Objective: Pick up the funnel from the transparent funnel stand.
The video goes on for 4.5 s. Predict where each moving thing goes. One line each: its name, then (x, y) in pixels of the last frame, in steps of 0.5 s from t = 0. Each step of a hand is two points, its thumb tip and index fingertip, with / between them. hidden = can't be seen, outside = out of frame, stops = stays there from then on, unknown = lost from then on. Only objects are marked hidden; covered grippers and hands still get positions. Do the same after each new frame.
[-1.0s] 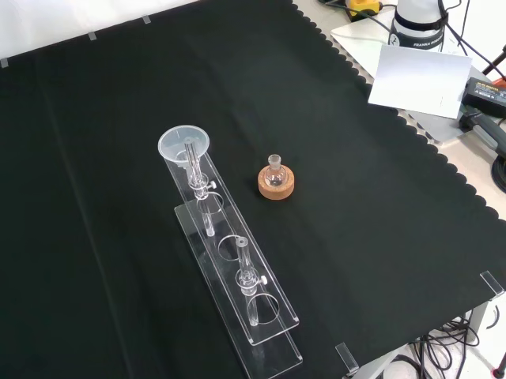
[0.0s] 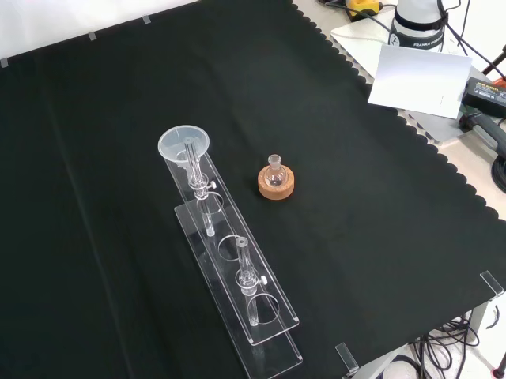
white five-fingered robot hand: outside outside outside outside (206, 104)/(124, 102) (218, 139)/(138, 147) (222, 143)/(143, 152) (222, 150)/(142, 160) (221, 152)/(142, 164) (220, 152)/(145, 164)

